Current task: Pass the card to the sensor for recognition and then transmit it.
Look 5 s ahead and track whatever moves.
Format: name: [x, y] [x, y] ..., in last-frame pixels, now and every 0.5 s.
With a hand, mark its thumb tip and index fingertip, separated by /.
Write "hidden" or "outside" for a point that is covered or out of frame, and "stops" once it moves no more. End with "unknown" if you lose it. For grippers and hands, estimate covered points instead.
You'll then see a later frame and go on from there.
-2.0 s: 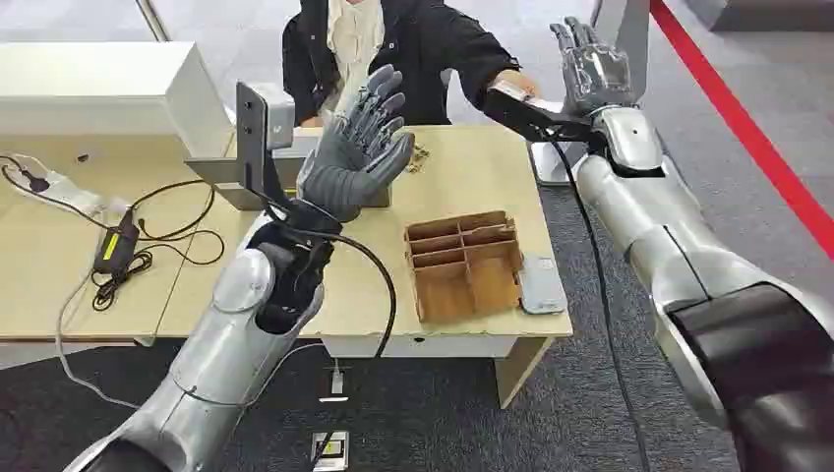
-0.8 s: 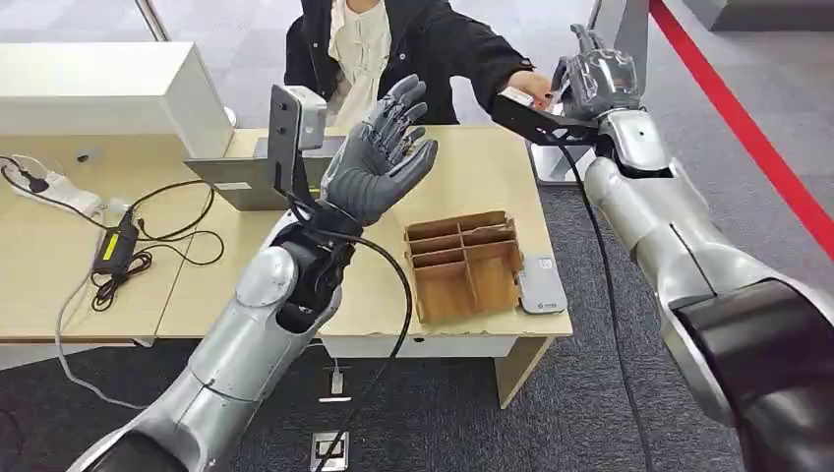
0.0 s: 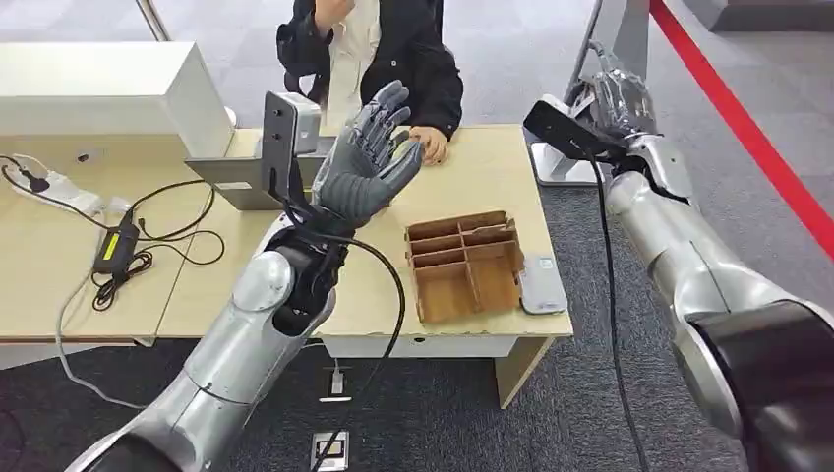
small white card: [582, 104] [597, 194] [598, 220] [586, 236] [575, 252] [563, 267] [559, 269] [556, 270] [553, 271] [571, 205] [579, 128]
left robot hand: [418, 143]/[399, 83] [397, 160]/[378, 99] [397, 163]/[378, 100] [398, 162]/[379, 100] [399, 161]/[380, 99] [400, 160]/[380, 98] [402, 163]/[384, 101] [404, 166]/[387, 105] [405, 169]/[390, 108] [406, 159]/[388, 94] [413, 153]/[394, 86]
right robot hand: [577, 112]/[575, 96] [590, 202]/[586, 186] [593, 227]/[586, 213] [582, 243]/[576, 229] [570, 259]/[566, 246] [559, 275]/[555, 262] [556, 276]/[552, 263] [553, 277]/[549, 264] [550, 278]/[546, 265] [567, 212]/[560, 196] [573, 135]/[565, 117]
human hand on the right: [414, 141]/[426, 160] [409, 143]/[417, 159] [408, 143]/[417, 159] [408, 144]/[417, 160] [409, 145]/[418, 160] [409, 146]/[418, 160] [408, 146]/[418, 160] [407, 147]/[417, 160] [407, 147]/[417, 160] [414, 138]/[427, 152] [445, 105]/[459, 119]

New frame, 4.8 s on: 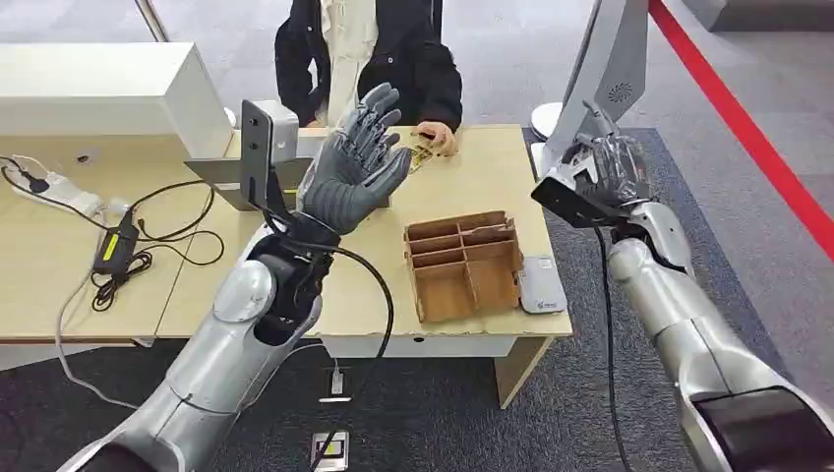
small white card: [582, 166] [573, 70] [565, 75] [552, 84] hidden hidden hidden hidden hidden hidden hidden
left robot hand: [407, 153]/[387, 86] [424, 154]/[405, 85] [429, 158]/[413, 89] [434, 161]/[421, 92] [435, 160]/[421, 92] [427, 159]/[408, 94] [420, 164]/[402, 100] [416, 171]/[400, 106] [418, 175]/[404, 107] stops
right robot hand: [577, 172]/[568, 155] [567, 78]/[559, 60] [563, 83]/[558, 63] [553, 94]/[553, 70] [527, 115]/[545, 58] [511, 108]/[548, 29] [500, 162]/[534, 89] [491, 219]/[519, 155] [489, 226]/[513, 161] [492, 228]/[504, 165] [493, 232]/[497, 171]
human hand on the right: [418, 132]/[433, 147] [485, 64]/[498, 77] [513, 83]/[525, 96] [532, 100]/[543, 111] [522, 101]/[525, 119] [449, 110]/[450, 132] [418, 128]/[423, 147] [405, 145]/[414, 159] stops

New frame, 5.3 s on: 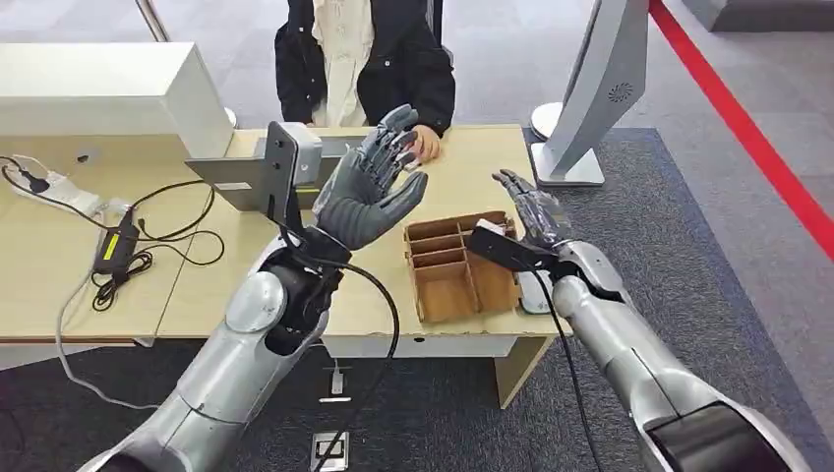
small white card: hidden hidden hidden hidden hidden [503, 226] [512, 209] [547, 147] [553, 128] [554, 76] hidden
small shiny gold trinket: [409, 158] [413, 153] [418, 147] [423, 142] [425, 140] [420, 148] [415, 156] stops
left robot hand: [424, 176]/[409, 107] [429, 172]/[414, 106] [428, 172]/[413, 105] [427, 171]/[412, 105] [426, 171]/[411, 105] [423, 171]/[408, 106] [421, 171]/[406, 105] [423, 169]/[408, 102] [430, 168]/[414, 98] [442, 158]/[427, 87] [441, 158]/[427, 88]
right robot hand: [493, 235]/[494, 176] [494, 229]/[493, 169] [494, 232]/[491, 176] [494, 234]/[490, 183] [494, 235]/[490, 212] [495, 235]/[491, 218] [504, 218]/[499, 203] [542, 156]/[532, 141] [548, 136]/[542, 118] [550, 81]/[547, 55] [539, 91]/[546, 45]
human hand on the right: [408, 143]/[417, 159] [412, 140]/[422, 153] [414, 136]/[424, 147] [416, 133]/[427, 142] [417, 133]/[427, 140] [413, 138]/[425, 148] [413, 140]/[425, 153] [445, 128]/[459, 143] [538, 116]/[530, 135] [566, 124]/[554, 137] [543, 122]/[531, 133]

